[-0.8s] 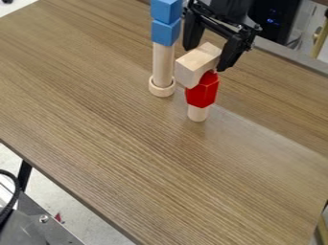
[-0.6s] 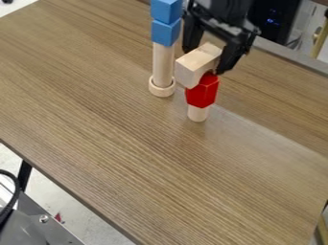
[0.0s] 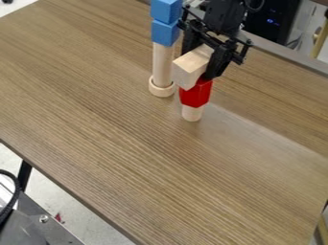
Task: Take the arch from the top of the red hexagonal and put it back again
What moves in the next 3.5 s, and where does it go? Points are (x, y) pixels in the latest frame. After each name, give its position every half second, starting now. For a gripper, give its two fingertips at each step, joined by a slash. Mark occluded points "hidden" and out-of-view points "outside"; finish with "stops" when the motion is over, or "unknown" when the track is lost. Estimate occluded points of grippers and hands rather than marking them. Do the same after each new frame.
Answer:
wooden arch block: (194, 67) (202, 50) (205, 45) (202, 57) (199, 63) (197, 65) stops
black robot gripper: (188, 62)/(207, 77) (196, 46)/(216, 61) (199, 41)/(220, 57) (196, 54)/(217, 69) (193, 60)/(214, 75) (191, 62)/(212, 77) (189, 60)/(211, 77) (188, 55)/(217, 76)

